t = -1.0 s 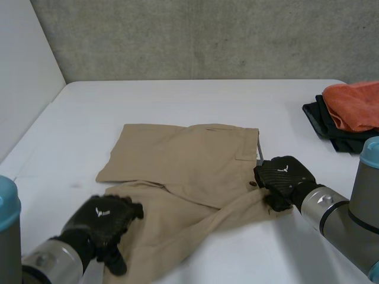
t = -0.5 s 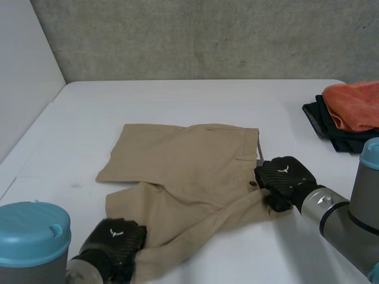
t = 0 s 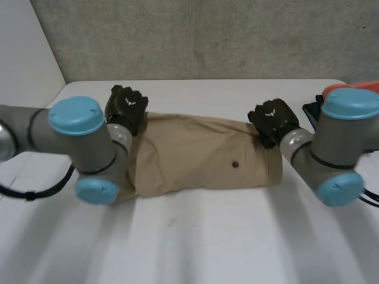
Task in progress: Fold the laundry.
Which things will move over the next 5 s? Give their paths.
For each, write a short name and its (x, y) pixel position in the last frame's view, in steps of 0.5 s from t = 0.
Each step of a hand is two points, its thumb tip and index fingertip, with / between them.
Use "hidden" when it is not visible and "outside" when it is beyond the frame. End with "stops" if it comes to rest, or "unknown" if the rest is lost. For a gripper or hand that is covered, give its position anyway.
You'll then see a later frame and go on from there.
khaki shorts: (195, 155) (198, 148) (198, 148) (210, 150) (218, 149) (203, 157) (203, 157) (201, 158) (198, 159) (195, 160) (192, 144)
left black-gloved robot hand: (140, 125)/(146, 105) (144, 117)/(156, 80) (141, 155)/(152, 107) (136, 164)/(149, 111) (132, 163)/(144, 106) (175, 126)/(187, 66) (189, 159)/(200, 110) (187, 160)/(206, 107) (185, 162)/(213, 104) (183, 164)/(220, 101) (183, 164)/(220, 100)
right black-gloved robot hand: (262, 140)/(251, 120) (252, 134)/(236, 96) (255, 159)/(246, 139) (290, 149)/(286, 134) (218, 148)/(200, 128) (236, 138)/(226, 85) (239, 156)/(227, 110) (232, 166)/(218, 120) (224, 176)/(209, 129) (216, 186)/(200, 139) (209, 154)/(197, 130)

